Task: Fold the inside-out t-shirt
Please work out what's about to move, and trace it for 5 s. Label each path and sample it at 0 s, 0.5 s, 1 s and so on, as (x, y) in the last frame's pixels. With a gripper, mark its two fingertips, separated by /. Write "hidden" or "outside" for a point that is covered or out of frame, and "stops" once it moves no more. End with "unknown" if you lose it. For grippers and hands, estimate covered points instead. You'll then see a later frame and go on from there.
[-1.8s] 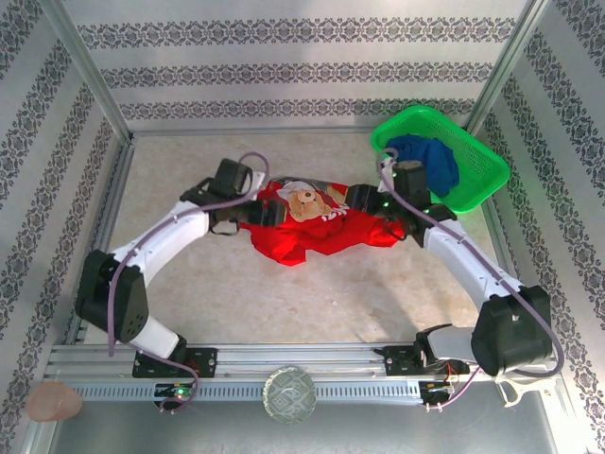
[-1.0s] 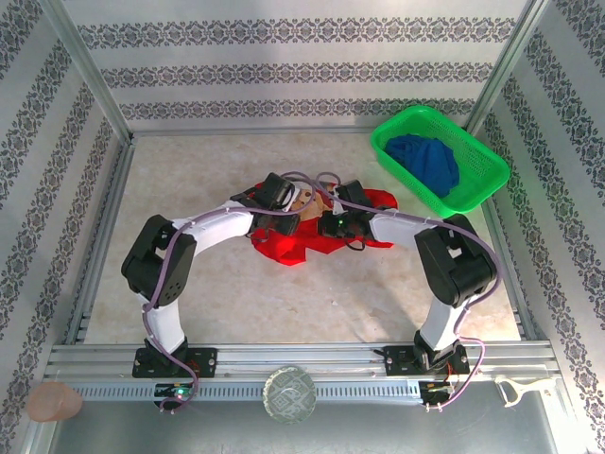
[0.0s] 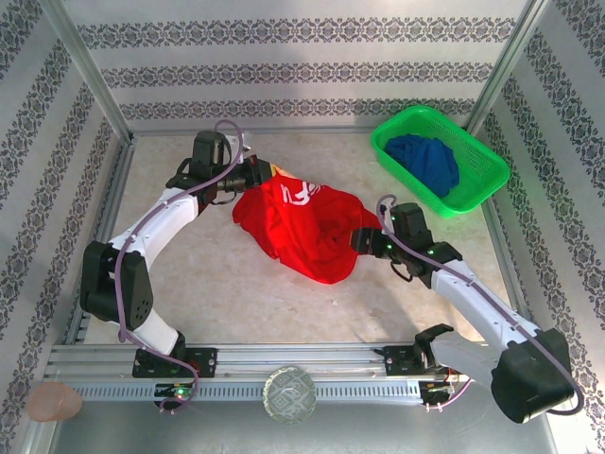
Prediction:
robot's left gripper: (274, 171)/(274, 171) (279, 174)/(279, 174) (279, 171)/(279, 171) (279, 171)/(279, 171) (280, 171)/(280, 171) (281, 165)/(281, 165) (252, 156)/(265, 147) (290, 216)/(312, 219) (289, 214)/(313, 225) (309, 202)/(311, 203) (300, 168)/(300, 168)
robot's right gripper: (354, 238)/(374, 241) (293, 224)/(318, 217) (300, 192)/(323, 193) (300, 188)/(326, 190) (294, 186)/(321, 186) (315, 191)/(331, 191) (332, 175)/(332, 175) (337, 182)/(338, 182) (339, 188)/(340, 188) (345, 192)/(345, 192) (349, 202)/(362, 206)

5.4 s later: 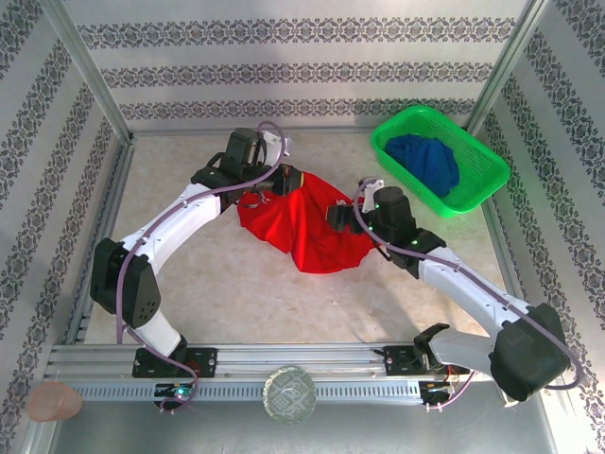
red t-shirt: (307, 220) (307, 219) (312, 217) (316, 213) (316, 209) (318, 207) (317, 202) (311, 204) (310, 206) (309, 204) (314, 206)
robot's left gripper: (303, 179)/(303, 179) (303, 178)/(303, 178) (281, 162)/(281, 162) (251, 160)/(266, 155) (294, 201)/(315, 202) (303, 196)/(309, 197) (305, 156)/(305, 155) (305, 162)/(305, 162) (305, 163)/(305, 163) (298, 165)/(298, 165) (279, 164)/(288, 160)
robot's right gripper: (332, 208)/(358, 207) (321, 198)/(346, 195) (329, 196)/(330, 196) (312, 181)/(313, 181) (321, 174)/(321, 175) (325, 173)/(325, 173) (332, 174)/(336, 183) (354, 176)/(364, 183) (315, 173)/(325, 177) (333, 157)/(334, 157) (339, 138)/(339, 138)

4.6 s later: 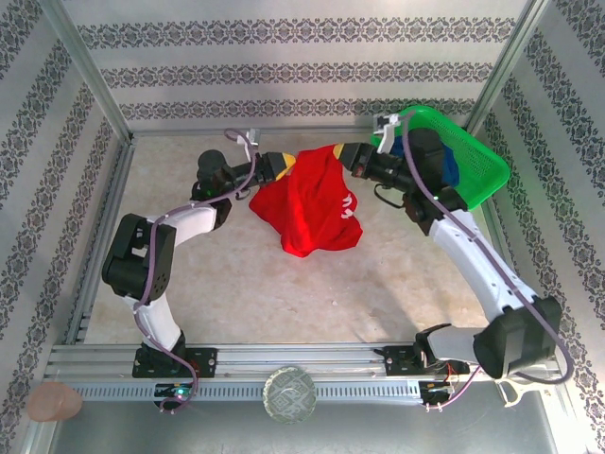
robot's left gripper: (293, 161)/(294, 159) (293, 170)/(304, 170) (312, 187)/(328, 193) (316, 178)/(332, 184) (312, 177)/(312, 177) (308, 166)/(308, 166) (306, 162)/(306, 162) (280, 161)/(281, 158) (292, 159)/(301, 156) (323, 174)/(333, 173) (329, 170)/(329, 170)
robot's right gripper: (336, 149)/(337, 149) (337, 142)/(337, 142) (336, 154)/(336, 154) (334, 156)/(335, 157) (350, 153)/(350, 153) (339, 176)/(353, 181) (330, 188)/(337, 189) (329, 177)/(329, 177) (328, 182)/(328, 182) (328, 189)/(328, 189) (329, 206)/(334, 207)

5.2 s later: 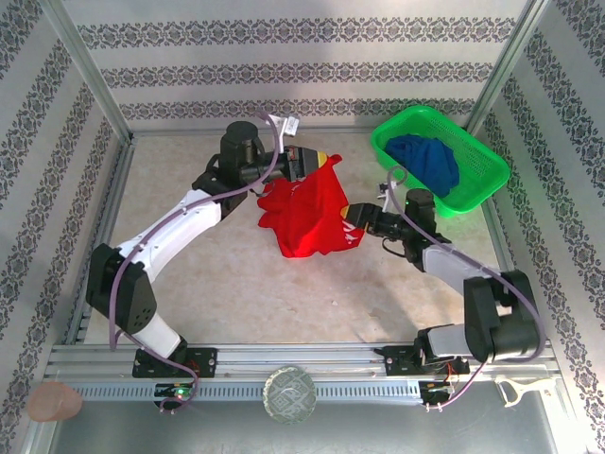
red t-shirt: (309, 209) (309, 214) (309, 215) (310, 215) (314, 216) stops
robot's left gripper: (325, 158)/(325, 158) (322, 168)/(322, 168) (322, 171)/(322, 171) (323, 174)/(323, 174) (314, 193)/(326, 195) (308, 187)/(325, 189) (336, 199)/(351, 204) (325, 167)/(325, 167) (312, 178)/(319, 178) (344, 203)/(358, 209) (347, 207)/(347, 207)
robot's right gripper: (341, 211)/(348, 215) (354, 171)/(360, 180) (336, 169)/(340, 183) (331, 168)/(332, 173) (355, 152)/(355, 152) (370, 183)/(370, 183) (369, 184)/(369, 184) (380, 181)/(381, 181) (375, 171)/(376, 171) (370, 167)/(371, 168) (368, 173)/(368, 173)

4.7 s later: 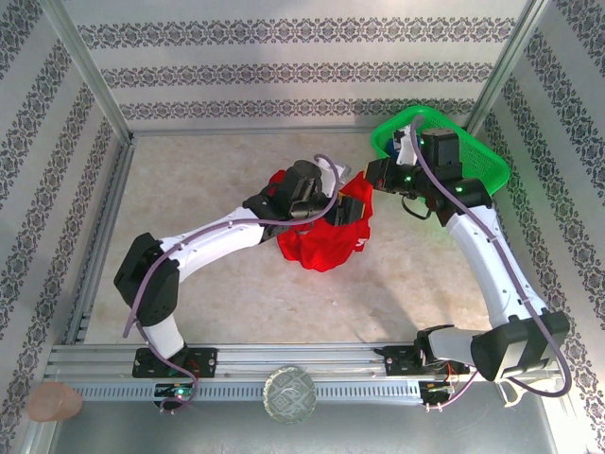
robot's left gripper: (348, 200)/(363, 207) (329, 192)/(329, 192) (326, 176)/(326, 176) (325, 175)/(325, 175) (322, 175)/(322, 175) (299, 172)/(305, 169) (305, 194)/(315, 190) (323, 190)/(329, 184) (332, 182)/(333, 181) (328, 175)/(332, 173) (315, 212)/(327, 209)
robot's right gripper: (365, 171)/(365, 171) (372, 174)/(373, 174) (362, 180)/(375, 186) (334, 226)/(348, 227) (339, 203)/(339, 203) (337, 195)/(337, 195) (336, 194)/(337, 194) (336, 198)/(337, 198) (337, 199)/(337, 199) (351, 204)/(351, 204) (358, 212)/(369, 222)

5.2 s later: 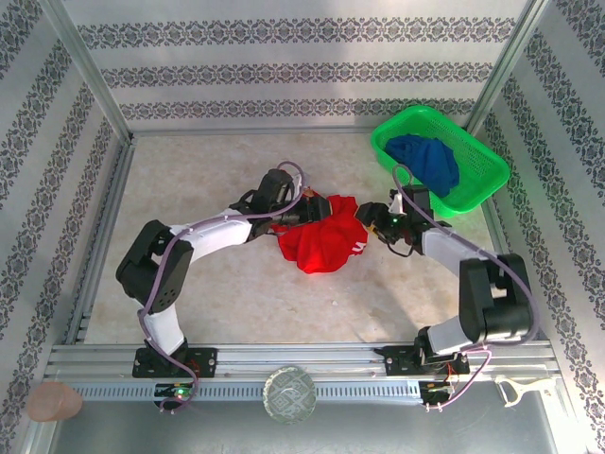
robot's left gripper: (318, 215)/(331, 211) (318, 206)/(332, 203) (313, 194)/(330, 193) (318, 202)/(334, 201) (331, 199)/(331, 199) (312, 170)/(312, 170) (313, 172)/(313, 172) (313, 169)/(313, 169) (315, 169)/(315, 169) (315, 169)/(316, 169) (312, 165)/(312, 165)
robot's right gripper: (356, 215)/(367, 226) (352, 194)/(353, 194) (342, 186)/(343, 186) (340, 187)/(340, 187) (341, 189)/(341, 189) (356, 198)/(356, 198) (355, 176)/(367, 182) (328, 211)/(346, 208) (345, 197)/(359, 198) (333, 202)/(337, 202) (331, 212)/(333, 212)

